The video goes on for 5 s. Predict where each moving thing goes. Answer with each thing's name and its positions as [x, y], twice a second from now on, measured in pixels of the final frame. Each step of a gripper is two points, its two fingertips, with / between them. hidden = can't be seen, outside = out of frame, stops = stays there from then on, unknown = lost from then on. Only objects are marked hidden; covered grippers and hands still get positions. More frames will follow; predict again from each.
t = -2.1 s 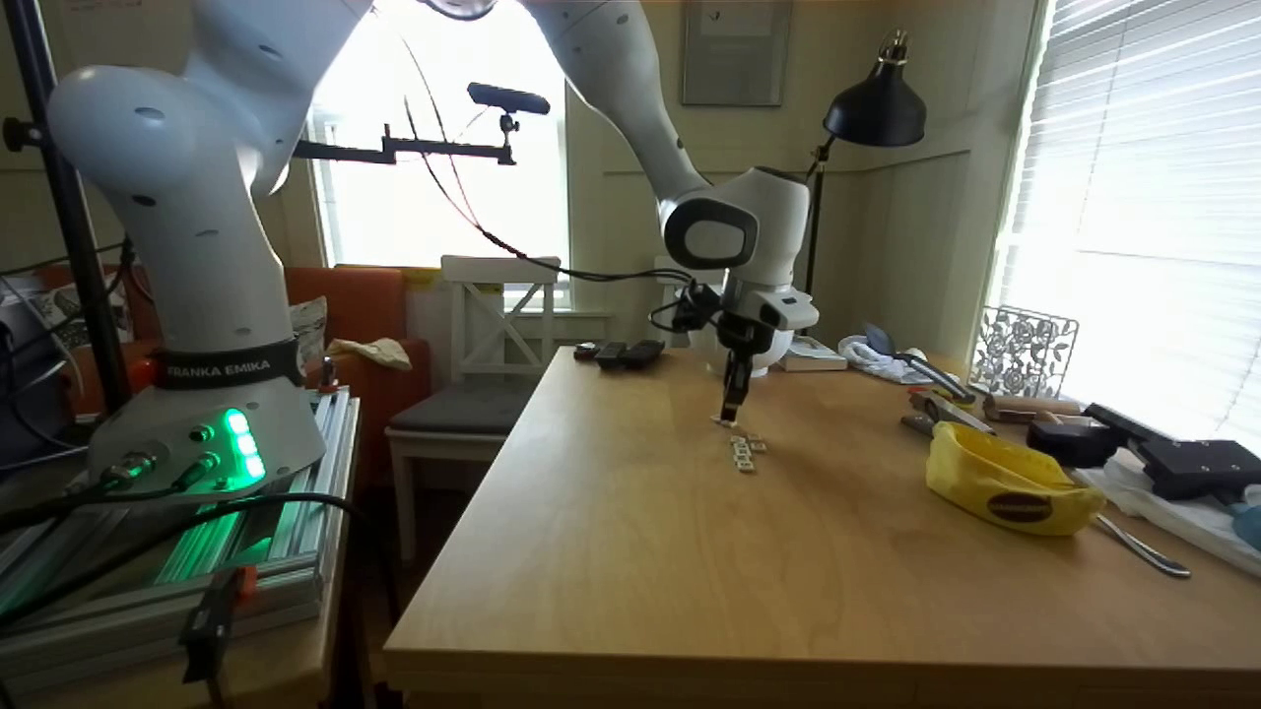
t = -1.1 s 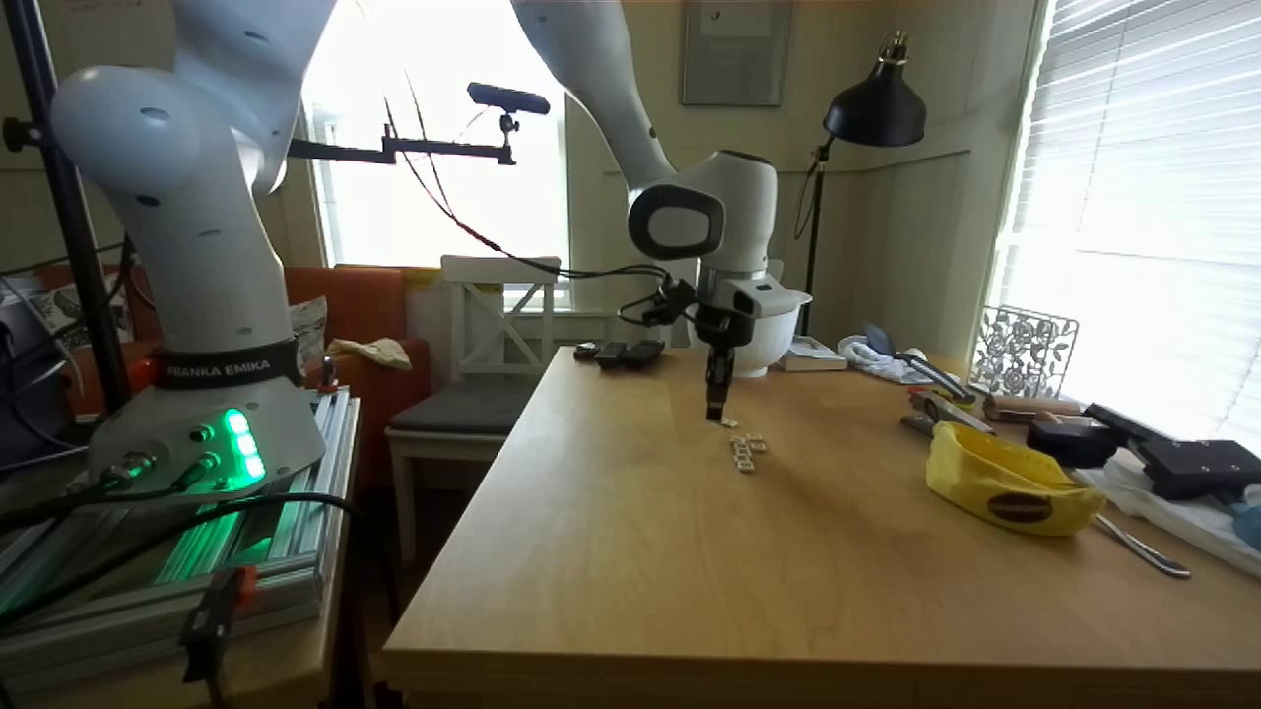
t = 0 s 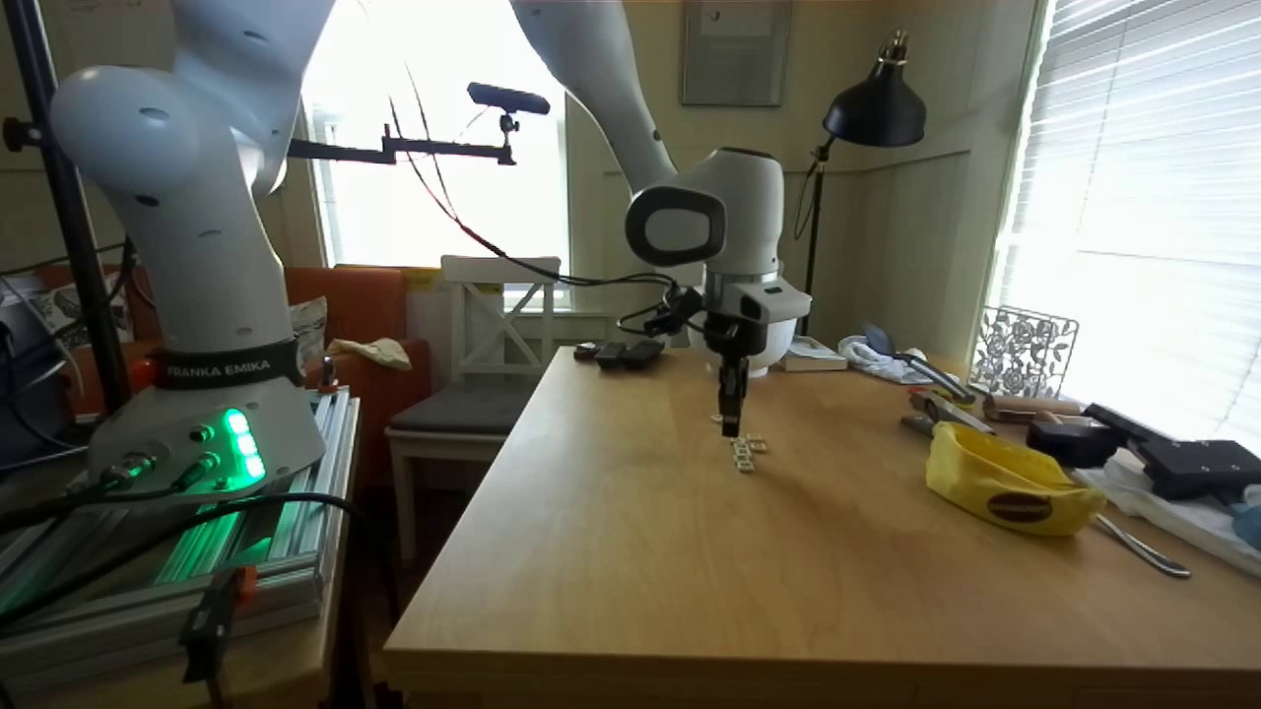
small cream letter tile: [741, 453] [741, 453] [743, 454] [745, 455] [745, 455] [745, 453] [738, 449] [731, 445] [725, 441] stops
gripper: [731, 434]/[731, 434] [736, 443]/[736, 442] [742, 450]/[742, 450] [750, 452]/[750, 451] [750, 447]/[750, 447] [748, 446]/[748, 446] [745, 445]/[745, 444] [736, 440]/[736, 440] [726, 435]/[726, 435] stops

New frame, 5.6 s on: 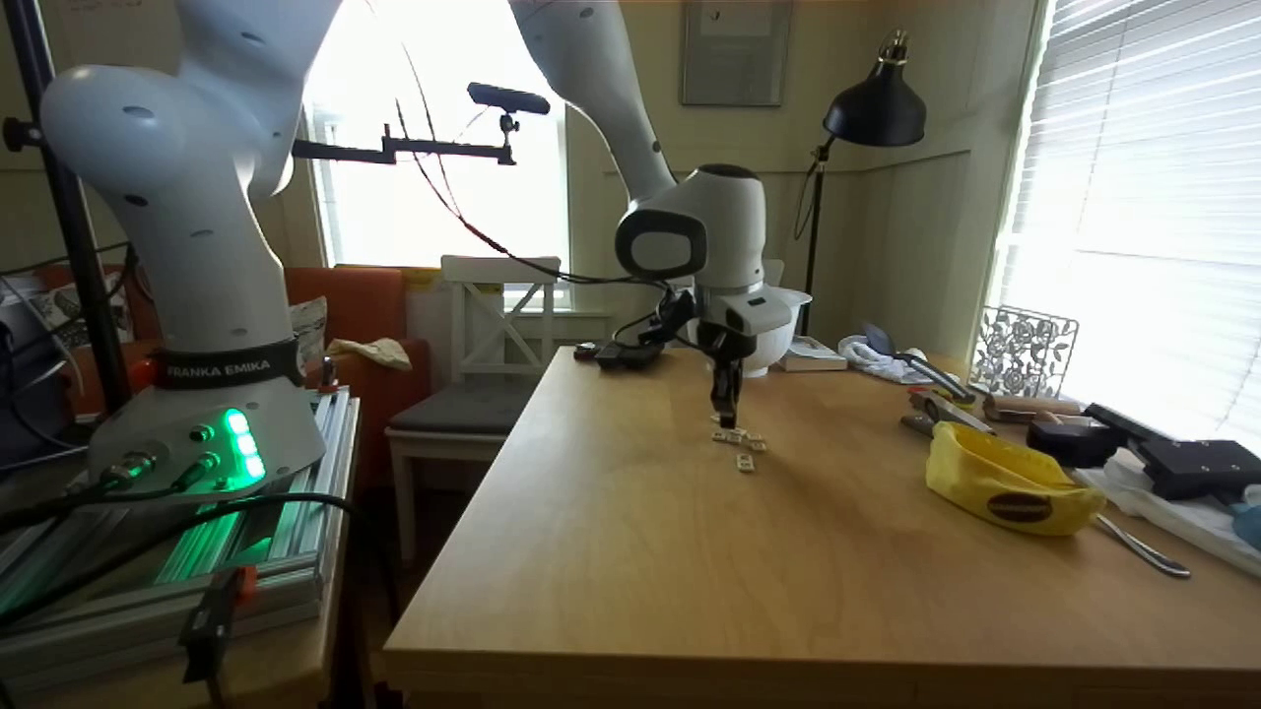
small cream letter tile: [719, 437] [719, 437] [719, 437] [720, 437] [721, 437] [731, 437] [743, 433] stops

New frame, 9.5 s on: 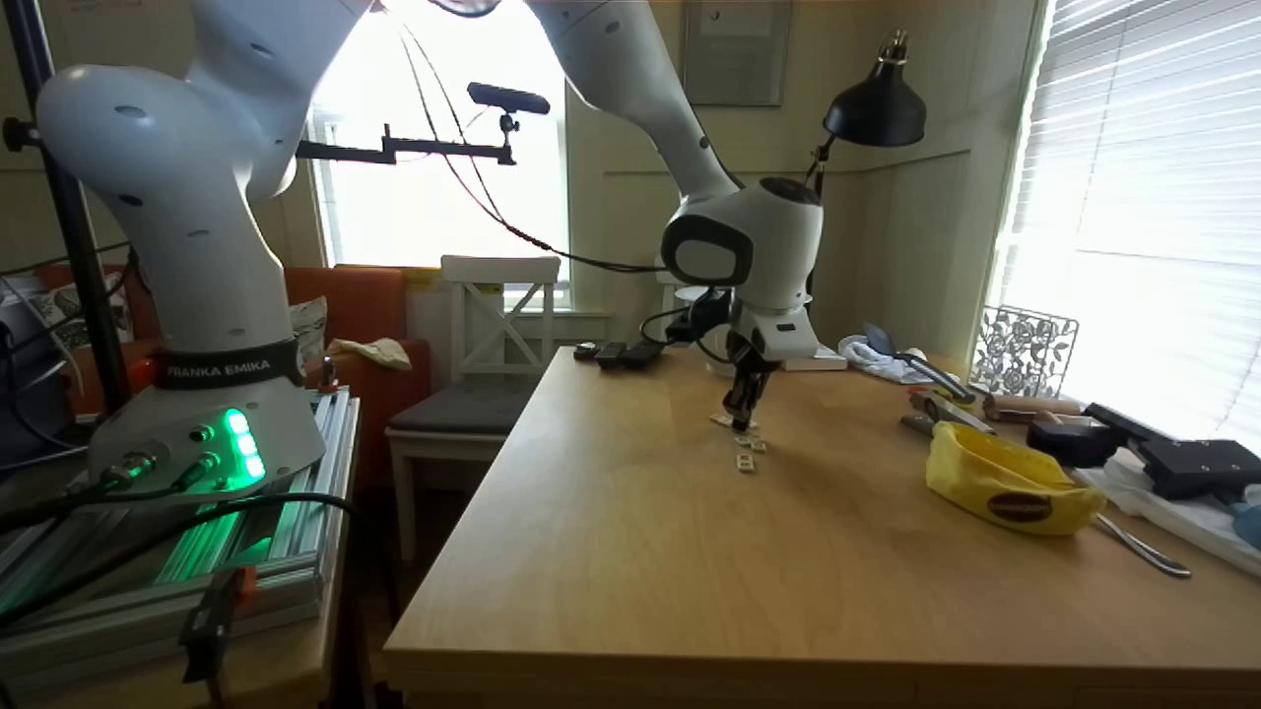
gripper: [740, 428]/[740, 428] [745, 427]/[745, 427] [743, 425]/[743, 425] [744, 426]/[744, 426] [745, 424]/[745, 424] [748, 420]/[748, 420] [759, 429]/[759, 429] [766, 431]/[766, 431] [760, 433]/[760, 433] stops

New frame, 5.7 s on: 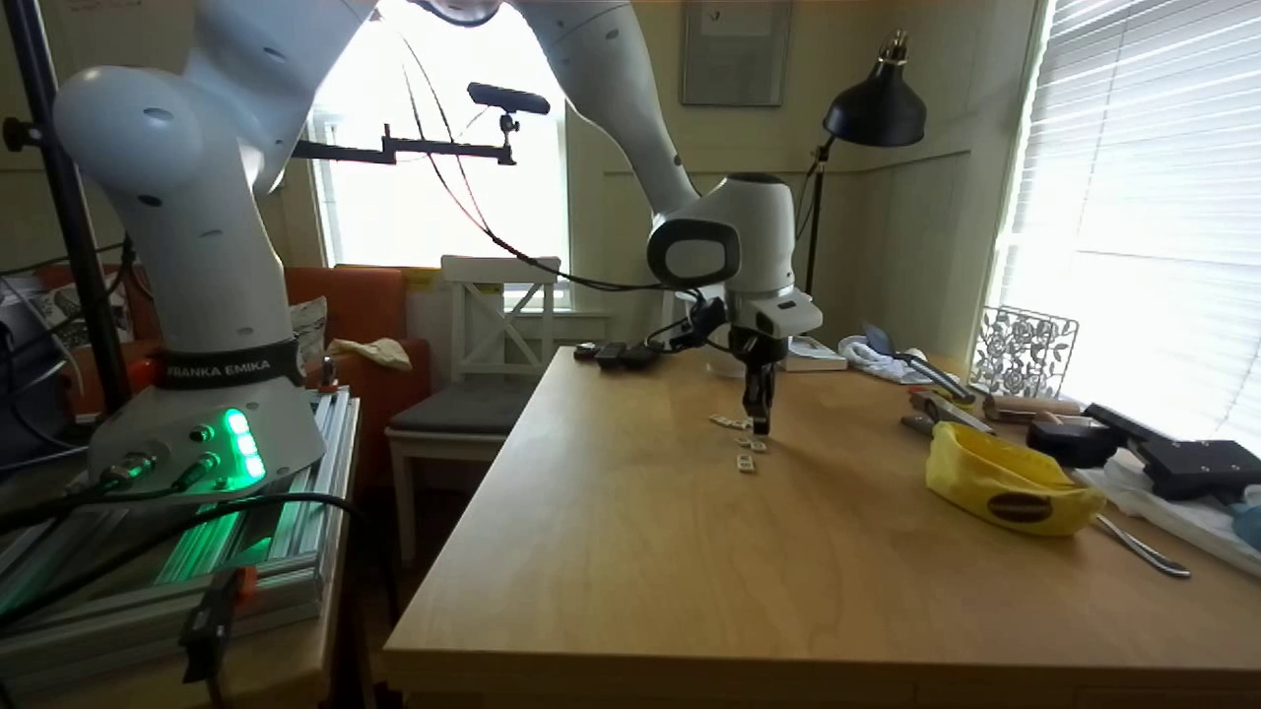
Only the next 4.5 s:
gripper: [762, 431]/[762, 431] [765, 426]/[765, 426] [758, 421]/[758, 420] [756, 419]/[756, 419] [757, 417]/[757, 417] [755, 416]/[756, 416] [750, 415]/[750, 415] [748, 412]/[748, 412] [749, 409]/[749, 409] [761, 406]/[761, 405]

